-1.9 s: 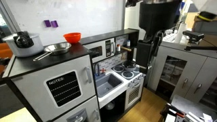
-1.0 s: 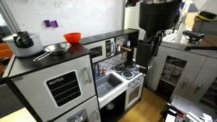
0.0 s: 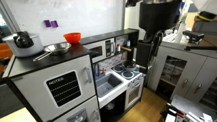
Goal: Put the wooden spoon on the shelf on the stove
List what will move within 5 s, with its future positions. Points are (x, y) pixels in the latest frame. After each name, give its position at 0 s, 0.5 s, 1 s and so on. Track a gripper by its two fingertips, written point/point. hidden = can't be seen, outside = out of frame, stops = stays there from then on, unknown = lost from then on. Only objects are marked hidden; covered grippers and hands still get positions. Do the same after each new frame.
black robot gripper: (143, 73)/(150, 67) (143, 67)/(149, 62) (144, 61)/(149, 57) (144, 58)/(149, 55) (144, 58)/(149, 55) (145, 58)/(149, 54) (146, 53)/(150, 51) (142, 50)/(145, 48) (138, 51)/(142, 49) (135, 52)/(139, 50) (133, 52)/(137, 50)

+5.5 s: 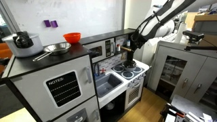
black robot gripper: (131, 52)/(135, 50) (129, 52)/(133, 50) (128, 51)/(132, 49) (128, 51)/(132, 49) (128, 51)/(131, 49) (128, 51)/(130, 49) (128, 51)/(130, 49) (128, 50)/(130, 49) (129, 50)/(131, 49) (130, 50)/(131, 49) (133, 51)/(135, 50)

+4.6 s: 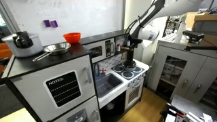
wooden spoon: (126, 48) (129, 49) (132, 50) (133, 52) (133, 60) (130, 65) (127, 69) (125, 72) stops
black robot gripper: (130, 50)/(131, 49) (134, 51)/(136, 50) (138, 52)/(140, 50) (140, 54)/(142, 52) (141, 61)/(142, 60) (138, 66)/(139, 65) (135, 70)/(136, 69) (131, 74)/(133, 73) (131, 76)/(132, 74) (132, 77)/(133, 75) (131, 75)/(132, 74)

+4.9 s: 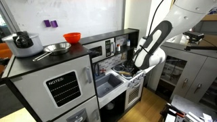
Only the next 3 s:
black robot gripper: (131, 75)/(132, 74) (129, 75)/(131, 74) (127, 75)/(129, 74) (126, 75)/(128, 74) (125, 76)/(130, 73) (125, 75)/(130, 73) (134, 74)/(139, 71)

